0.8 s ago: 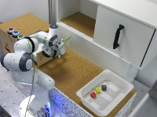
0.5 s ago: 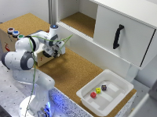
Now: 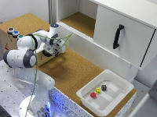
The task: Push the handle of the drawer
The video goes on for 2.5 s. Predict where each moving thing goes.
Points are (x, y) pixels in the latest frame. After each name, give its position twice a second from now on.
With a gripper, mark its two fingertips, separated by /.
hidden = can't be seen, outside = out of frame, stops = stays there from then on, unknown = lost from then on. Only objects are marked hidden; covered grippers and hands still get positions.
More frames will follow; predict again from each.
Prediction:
wooden drawer with black handle: (42, 51) (39, 48) (36, 45) (34, 44) stops
gripper: (58, 51)/(56, 50) (54, 50)/(52, 48) (51, 47)/(49, 46) (47, 46)/(46, 44) (50, 45)/(44, 41) (49, 42)/(43, 37)

